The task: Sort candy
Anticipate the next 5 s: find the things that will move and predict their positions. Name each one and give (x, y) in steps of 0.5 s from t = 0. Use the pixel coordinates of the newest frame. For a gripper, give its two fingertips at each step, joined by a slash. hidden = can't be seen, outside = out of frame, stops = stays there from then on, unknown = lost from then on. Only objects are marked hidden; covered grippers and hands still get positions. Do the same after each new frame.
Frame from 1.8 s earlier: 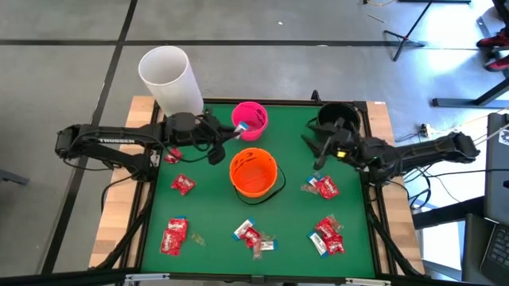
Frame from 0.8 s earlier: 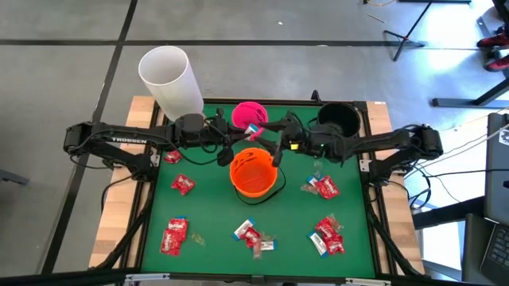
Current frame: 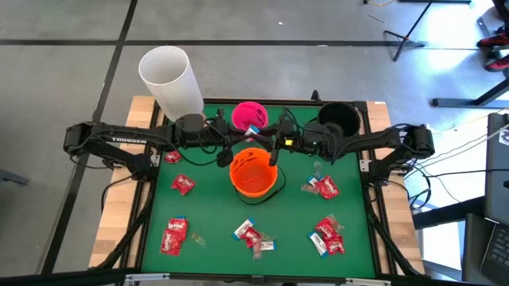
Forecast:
white and blue candy packet: (251, 133) (252, 132) (253, 131) (266, 126) (301, 119) (332, 118) (344, 121) (330, 133) hidden hidden hidden
robot's left gripper: (249, 134)/(250, 135) (249, 135)/(250, 137) (249, 133)/(250, 138) (239, 128)/(240, 136) (233, 135)/(234, 143) stops
robot's right gripper: (251, 134)/(252, 130) (251, 133)/(252, 128) (252, 131)/(252, 130) (263, 122)/(263, 122) (307, 112)/(307, 111) (337, 117)/(338, 116) (347, 115)/(351, 114) (342, 113)/(352, 108) (318, 132)/(325, 124) (313, 135)/(320, 127) (311, 140)/(316, 131)

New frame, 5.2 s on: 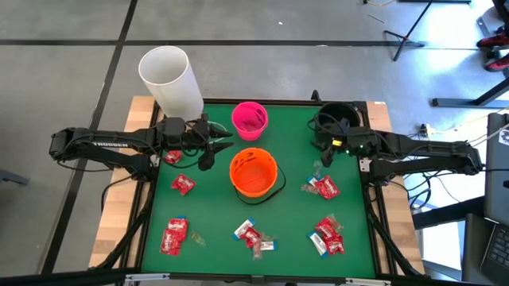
red candy packet: (327, 188) (327, 188) (327, 188) (327, 188) (325, 188) (325, 188) (322, 181) (312, 162) (297, 151) (274, 155) (263, 162)
robot's right gripper: (310, 143)/(315, 134) (313, 146)/(318, 138) (309, 168)/(311, 160) (314, 185)/(317, 177) (323, 188)/(329, 178) (323, 191)/(330, 182) (327, 185)/(328, 184) (316, 164)/(316, 163) (295, 149)/(295, 148) (270, 157)/(270, 155) (261, 162)/(261, 160)

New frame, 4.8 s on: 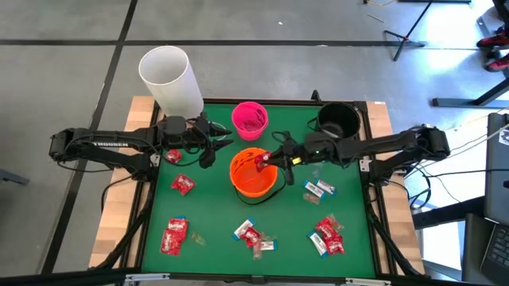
red candy packet: (264, 161) (261, 162) (259, 163) (256, 167) (253, 173) stops
clear-wrapped dark candy: (317, 168) (317, 168) (317, 168) hidden hidden (317, 168) (316, 167) (299, 145) (274, 114) (254, 110) (247, 122)
robot's left gripper: (232, 133)/(233, 141) (232, 133)/(233, 141) (232, 133)/(233, 141) (231, 134)/(233, 142) (231, 134)/(233, 141) (232, 134)/(233, 141) (232, 134)/(233, 142) (232, 135)/(233, 142) (232, 136)/(233, 144) (225, 136)/(226, 143) (217, 132)/(218, 140)
robot's right gripper: (263, 161)/(263, 159) (260, 159)/(260, 157) (260, 160)/(260, 157) (269, 167)/(270, 157) (307, 171)/(310, 164) (314, 171)/(320, 165) (314, 171)/(316, 169) (297, 148)/(297, 147) (269, 108)/(269, 108) (253, 106)/(254, 105) (265, 120)/(268, 113)

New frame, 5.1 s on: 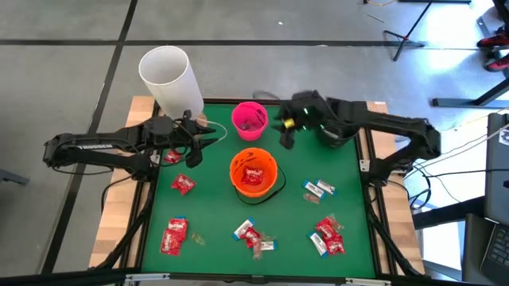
white and blue candy packet: (314, 189) (314, 189) (313, 188) (313, 188) (314, 186) (315, 184) (314, 167) (328, 134) (333, 124) (329, 127) (329, 127)
robot's right gripper: (272, 128)/(275, 121) (304, 174)/(307, 168) (315, 187)/(318, 183) (309, 186)/(314, 180) (308, 189)/(315, 180) (310, 185)/(312, 182) (302, 174)/(304, 169) (324, 128)/(329, 125) (338, 114)/(346, 112) (315, 132)/(322, 125) (315, 168)/(321, 159)

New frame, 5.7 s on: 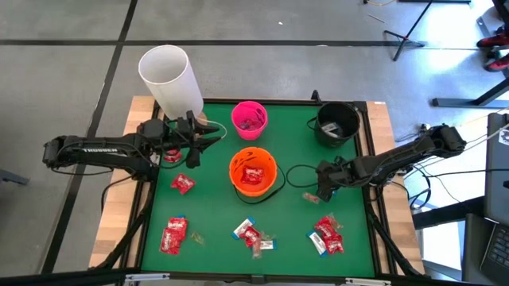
white and blue candy packet: (327, 185) (327, 185) (327, 185) (328, 186) (328, 187) hidden (282, 172) (282, 172) (283, 173) (290, 171) (298, 169)
robot's right gripper: (318, 185)/(323, 176) (320, 185)/(326, 176) (320, 185)/(325, 177) (320, 185)/(326, 177) (321, 183)/(326, 176) (313, 174)/(314, 174) (308, 154)/(308, 154) (292, 168)/(296, 161) (287, 178)/(291, 171) (299, 176)/(302, 172) (306, 169)/(309, 166)

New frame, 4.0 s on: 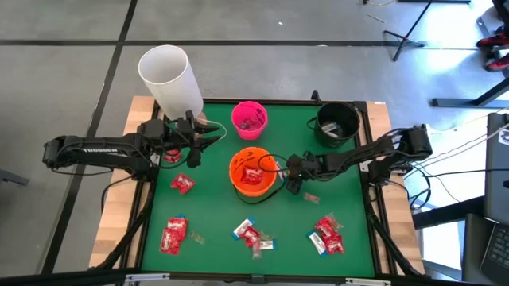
white and blue candy packet: (283, 173) (290, 171) (298, 169) (302, 167) (302, 166) (302, 165) (303, 161) (301, 160) (301, 159) (301, 160) (296, 153)
robot's right gripper: (287, 178)/(291, 171) (299, 176)/(302, 172) (306, 169)/(309, 166) (299, 167)/(307, 159) (300, 172)/(307, 165) (301, 167)/(302, 166) (305, 153)/(306, 153) (299, 160)/(305, 155) (300, 161)/(308, 154) (301, 163)/(305, 160) (293, 157)/(297, 153)

